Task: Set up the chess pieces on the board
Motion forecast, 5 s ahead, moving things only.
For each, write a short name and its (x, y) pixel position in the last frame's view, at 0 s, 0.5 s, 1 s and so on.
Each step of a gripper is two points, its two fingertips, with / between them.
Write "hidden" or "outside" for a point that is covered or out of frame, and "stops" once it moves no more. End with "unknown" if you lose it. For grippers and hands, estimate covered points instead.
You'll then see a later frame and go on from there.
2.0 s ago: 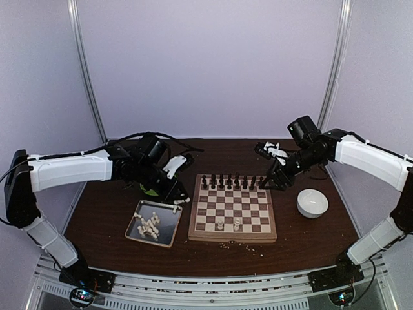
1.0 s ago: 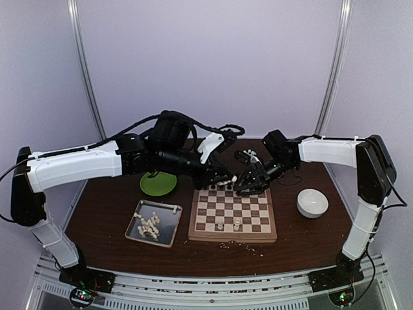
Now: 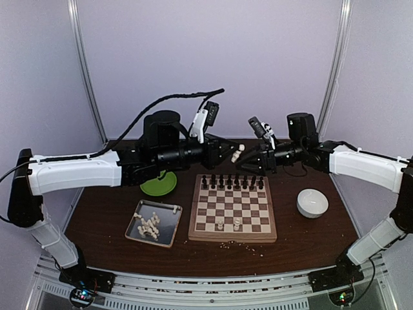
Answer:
white chess rook: (241, 149) (240, 148) (239, 148) (238, 149) (225, 144) (206, 183) (196, 226) (200, 224) stops
white chess knight: (236, 156) (236, 156) (235, 156) (234, 158) (239, 178) (267, 184) (273, 181) (277, 178) (277, 178) (277, 175) (275, 153)
robot's left gripper: (235, 144)/(237, 145) (234, 142)/(236, 143) (233, 144)/(235, 145) (231, 146)/(234, 147) (223, 142)/(225, 143) (201, 183)/(204, 185) (197, 221)/(198, 223) (200, 219)/(202, 221) (202, 220)/(203, 223) (198, 217)/(204, 225) (215, 142)/(227, 151)
robot's right gripper: (236, 166)/(237, 159) (232, 155)/(231, 150) (230, 156)/(229, 153) (229, 158)/(229, 156) (231, 170)/(231, 169) (264, 180)/(265, 178) (270, 178)/(271, 176) (274, 175)/(275, 174) (274, 175)/(275, 174) (274, 175)/(275, 174) (272, 126)/(272, 127)

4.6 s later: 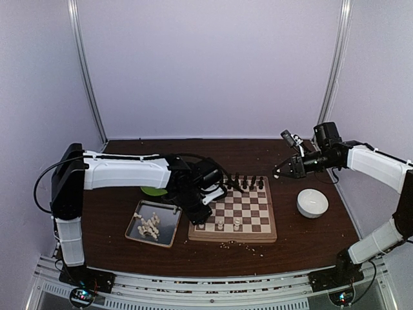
white chess knight: (277, 174) (275, 147) (272, 120) (271, 115) (270, 116) (269, 118) (258, 122) (227, 167) (209, 214) (210, 221) (211, 223)
robot's left gripper: (197, 213)/(204, 222) (221, 128)/(234, 136) (248, 117)/(260, 124) (261, 108)/(270, 114) (266, 115)/(272, 119) (269, 119)/(271, 120) (261, 124)/(262, 126) (222, 167)/(223, 168) (203, 213)/(204, 215) (207, 219)/(208, 220) (207, 222)/(209, 223)
robot's right gripper: (273, 171)/(274, 170) (273, 118)/(273, 120) (272, 106)/(271, 108) (269, 110)/(267, 112) (269, 110)/(267, 112) (269, 111)/(268, 113) (275, 111)/(270, 120) (284, 139)/(287, 142) (285, 145)/(288, 148) stops

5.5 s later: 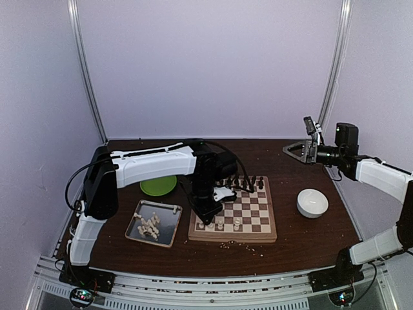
robot's left gripper: (206, 222)/(208, 224) (205, 222)/(208, 226) (204, 220)/(209, 226) (206, 215)/(210, 226) (211, 216)/(214, 228) (210, 218)/(211, 230) (209, 219)/(210, 230) (210, 219)/(211, 230) (200, 194)/(204, 207) (151, 203)/(160, 209) (151, 210)/(157, 213)
robot's right gripper: (283, 149)/(286, 151) (283, 150)/(285, 152) (283, 150)/(285, 153) (283, 150)/(285, 153) (283, 151)/(284, 154) (282, 152)/(284, 155) (282, 152)/(284, 155) (282, 153)/(284, 156) (282, 153)/(283, 156) (281, 157)/(284, 159) (281, 158)/(284, 159)

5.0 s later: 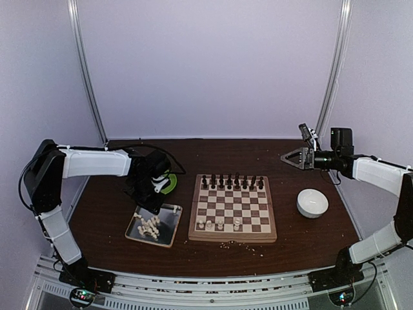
white chess pawn: (155, 215) (155, 215) (157, 215) (173, 206) (199, 206) (201, 211) (202, 216) stops
robot's left gripper: (151, 209)/(157, 213) (154, 212)/(156, 214) (157, 212)/(159, 213) (172, 203)/(174, 203) (198, 203)/(200, 203) (199, 211)/(200, 212) (201, 214)/(202, 215) (198, 213)/(204, 217) (188, 195)/(195, 200) (150, 212)/(158, 218) (154, 216)/(160, 221)

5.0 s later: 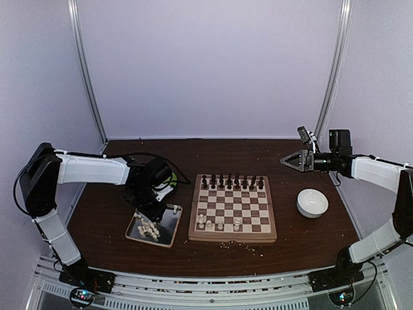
white chess pawn: hidden (157, 221) (169, 211) (191, 196) (212, 207) (213, 214) (212, 219) stops
robot's left gripper: (154, 216)/(160, 220) (156, 216)/(158, 218) (164, 208)/(166, 209) (196, 192)/(197, 194) (209, 206)/(210, 208) (210, 212)/(212, 213) (210, 217)/(211, 219) (209, 212)/(212, 218) (184, 186)/(191, 193) (142, 212)/(150, 217) (150, 213)/(156, 217)

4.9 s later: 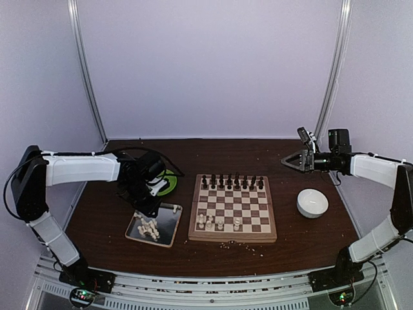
white chess pawn: (154, 222) (154, 221) (157, 221) (163, 219) (179, 210) (197, 202) (221, 203) (219, 212) (221, 218) stops
robot's left gripper: (150, 212)/(155, 215) (151, 216)/(155, 219) (153, 219)/(156, 221) (164, 216)/(166, 216) (176, 212)/(177, 213) (203, 186)/(205, 186) (220, 201)/(221, 202) (219, 209)/(220, 211) (219, 215)/(220, 217) stops

